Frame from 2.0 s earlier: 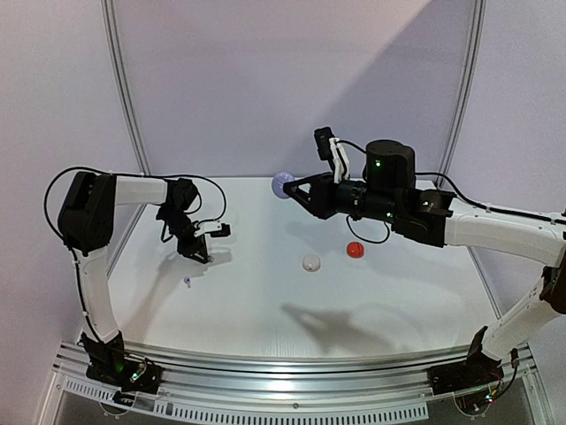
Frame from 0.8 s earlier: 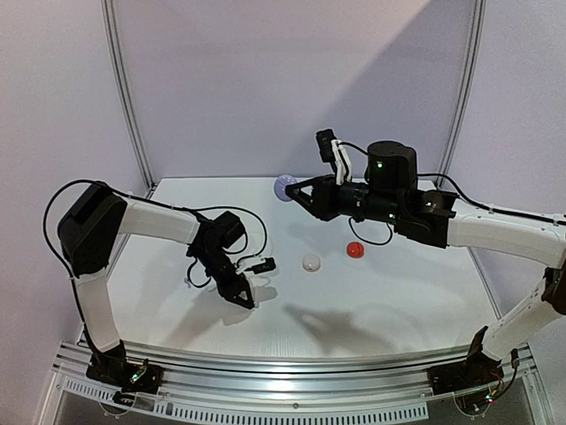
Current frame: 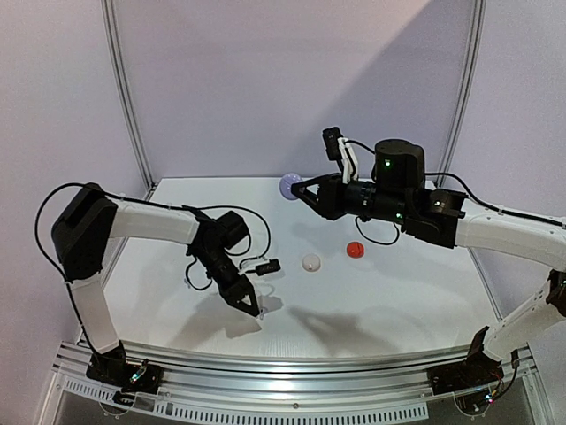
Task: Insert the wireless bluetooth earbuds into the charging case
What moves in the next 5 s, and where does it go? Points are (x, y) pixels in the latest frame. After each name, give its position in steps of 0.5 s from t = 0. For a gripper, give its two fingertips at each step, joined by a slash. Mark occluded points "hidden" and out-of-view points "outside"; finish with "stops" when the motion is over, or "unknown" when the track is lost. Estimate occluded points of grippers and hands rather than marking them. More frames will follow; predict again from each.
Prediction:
purple earbud: (187, 282) (187, 282) (187, 282) (189, 283) (200, 291) (205, 295) stops
robot's left gripper: (255, 308)/(257, 313) (177, 268)/(184, 277) (175, 272)/(185, 275) (184, 279)/(192, 280) (202, 286)/(208, 287) (210, 275)/(216, 277) (194, 272)/(197, 276) (203, 279)/(205, 282) (196, 293)/(198, 296) (200, 310)/(201, 313) (210, 313)/(210, 316)

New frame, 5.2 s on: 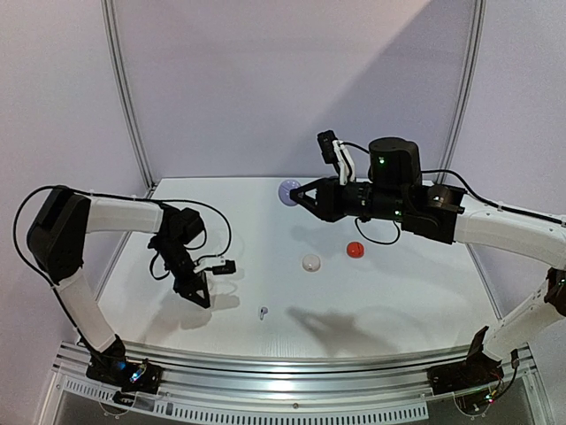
purple charging case: (290, 193) (290, 193) (290, 193) (261, 195) (217, 199) (172, 217) (159, 239) (156, 241) (160, 249) (166, 255) (173, 248)
robot's left gripper: (208, 302)/(208, 306) (196, 296)/(197, 299) (206, 301)/(206, 304) (207, 296)/(208, 300) (177, 209)/(168, 243) (174, 227)/(165, 254) (164, 243)/(161, 254) (161, 244)/(158, 253) (164, 251)/(164, 262) (166, 257)/(166, 268) (174, 256)/(173, 264)
robot's right gripper: (292, 195)/(296, 194) (292, 196)/(296, 195) (292, 196)/(296, 195) (291, 194)/(296, 193) (225, 193)/(229, 189) (175, 223)/(178, 216) (164, 243)/(167, 235) (162, 246)/(168, 227) (168, 253)/(174, 238) (167, 241)/(175, 227) (165, 213)/(178, 197)

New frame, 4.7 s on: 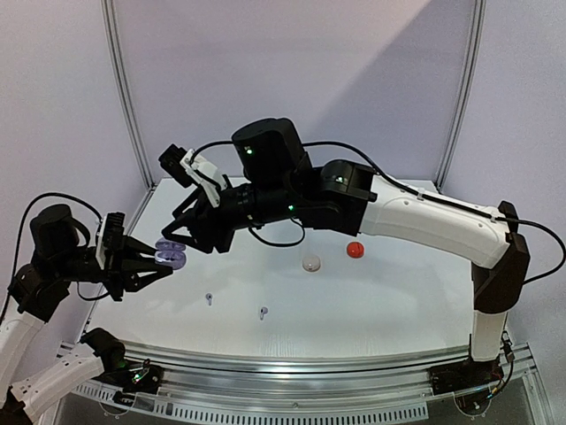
purple charging case: (171, 254) (173, 244) (170, 238) (168, 236) (167, 236) (167, 236) (167, 236) (164, 231) (156, 214) (147, 199) (147, 197)
purple earbud: (263, 313) (263, 313) (263, 313) (263, 313) (263, 313) (263, 312) (262, 312) (246, 274) (194, 166) (152, 189) (147, 192)
robot's left gripper: (172, 259)/(171, 269) (174, 250)/(175, 257) (171, 244)/(172, 250) (169, 243)/(171, 249) (169, 243)/(171, 248) (169, 243)/(171, 249) (169, 243)/(171, 249) (165, 238)/(167, 245) (158, 216)/(161, 223) (151, 202)/(155, 210) (150, 202)/(155, 209)
robot's right gripper: (166, 233)/(176, 215) (210, 179)/(224, 176) (251, 268)/(275, 266) (254, 301)/(273, 298) (258, 313)/(271, 310) (261, 312)/(269, 310) (259, 311)/(265, 310) (250, 286)/(255, 284) (182, 147)/(188, 146) (151, 186)/(157, 183) (149, 184)/(155, 181)

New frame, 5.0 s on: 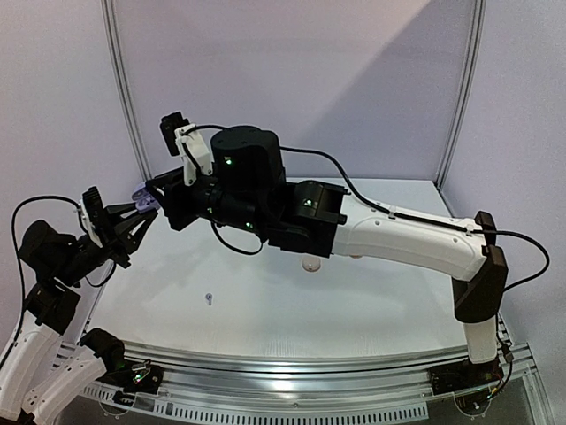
robot's left gripper: (151, 202)/(155, 209) (151, 202)/(156, 210) (154, 205)/(158, 212) (152, 204)/(156, 209) (139, 206)/(144, 208) stops
robot's right gripper: (149, 185)/(155, 182) (149, 190)/(155, 187) (148, 199)/(160, 191) (143, 199)/(167, 184) (173, 235)/(197, 226) (193, 299)/(211, 289) (198, 301)/(209, 294) (204, 299)/(208, 296) (212, 309)/(213, 308) (214, 337)/(217, 327) (216, 345)/(220, 330)

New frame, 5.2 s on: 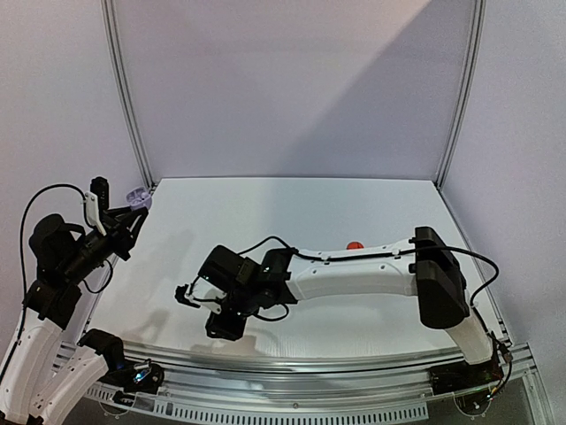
robot's right gripper: (210, 337)/(215, 321) (204, 309)/(216, 301) (208, 315)/(219, 311) (206, 320)/(212, 316) (211, 327)/(212, 326) (220, 342)/(220, 342) (194, 333)/(206, 321) (217, 343)/(215, 318) (224, 343)/(222, 324) (224, 338)/(223, 331) (215, 330)/(216, 325)

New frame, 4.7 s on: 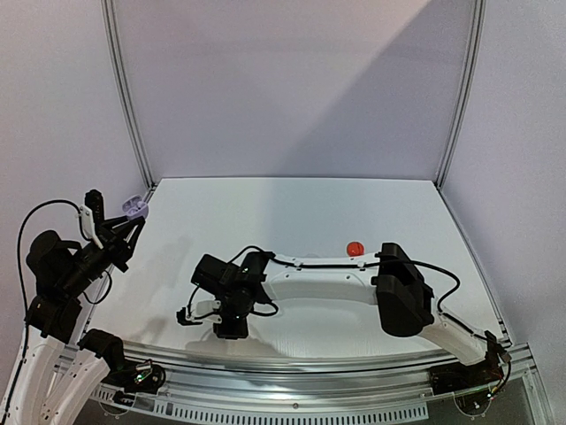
purple charging case: (135, 209) (139, 210) (144, 217) hidden hidden (142, 216) (144, 216) (152, 230) (159, 249) (157, 243) (190, 243)
robot's left gripper: (137, 216)/(142, 219) (140, 216)/(145, 220) (152, 221)/(155, 229) (150, 219)/(152, 227) (150, 219)/(153, 227) (150, 218)/(153, 226) (151, 220)/(153, 227) (156, 226)/(161, 234) (157, 249)/(158, 256) (156, 243)/(158, 251) (190, 229)/(191, 234)
robot's right gripper: (221, 336)/(221, 331) (190, 286)/(192, 280) (124, 169)/(129, 163) (119, 208)/(122, 201) (130, 215)/(133, 208) (132, 216)/(136, 210) (133, 220)/(140, 208) (118, 190)/(134, 170) (151, 204)/(158, 199) (162, 263)/(162, 263) (255, 218)/(293, 218)

